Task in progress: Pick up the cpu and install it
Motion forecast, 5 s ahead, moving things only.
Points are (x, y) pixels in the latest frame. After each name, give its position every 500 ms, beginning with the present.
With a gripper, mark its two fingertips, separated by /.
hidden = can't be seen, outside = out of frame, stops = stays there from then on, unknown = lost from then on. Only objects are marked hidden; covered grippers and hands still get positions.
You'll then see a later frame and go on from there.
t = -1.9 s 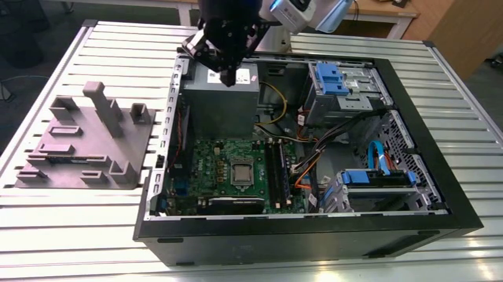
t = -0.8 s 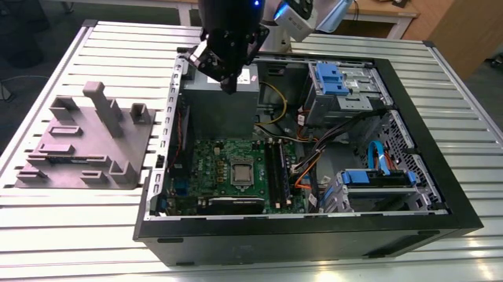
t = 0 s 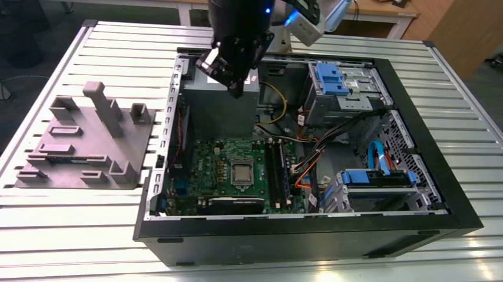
gripper: (237, 96)/(237, 97) (251, 101)/(251, 101) (263, 104)/(263, 104) (267, 107)/(267, 107) (266, 110)/(266, 110) (267, 109)/(267, 109) (266, 109)/(266, 109) (266, 113)/(266, 113) (268, 115)/(268, 115) (268, 117)/(268, 118) (267, 121)/(267, 121)

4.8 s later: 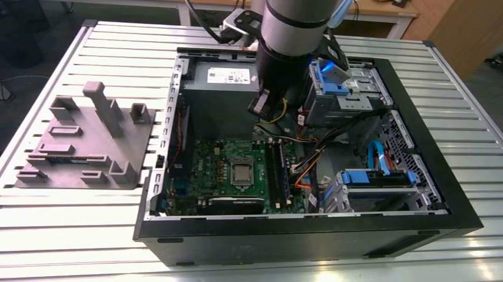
gripper: (268, 119)/(268, 119) (267, 122)/(267, 123) (267, 126)/(266, 126) (266, 129)/(266, 129) (265, 132)/(265, 132) (265, 133)/(265, 133) (265, 134)/(265, 134) (265, 136)/(265, 136) (264, 139)/(264, 139) stops

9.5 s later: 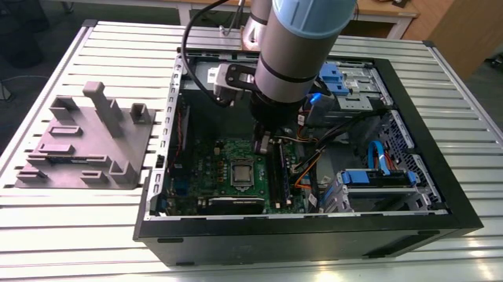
gripper: (260, 149)/(260, 149) (261, 149)/(261, 149) (261, 151)/(261, 151) (261, 156)/(261, 156) (261, 158)/(261, 158) (261, 161)/(261, 161) (261, 163)/(261, 163) (261, 166)/(261, 166) (261, 169)/(261, 169) (261, 172)/(261, 172) (261, 175)/(261, 175)

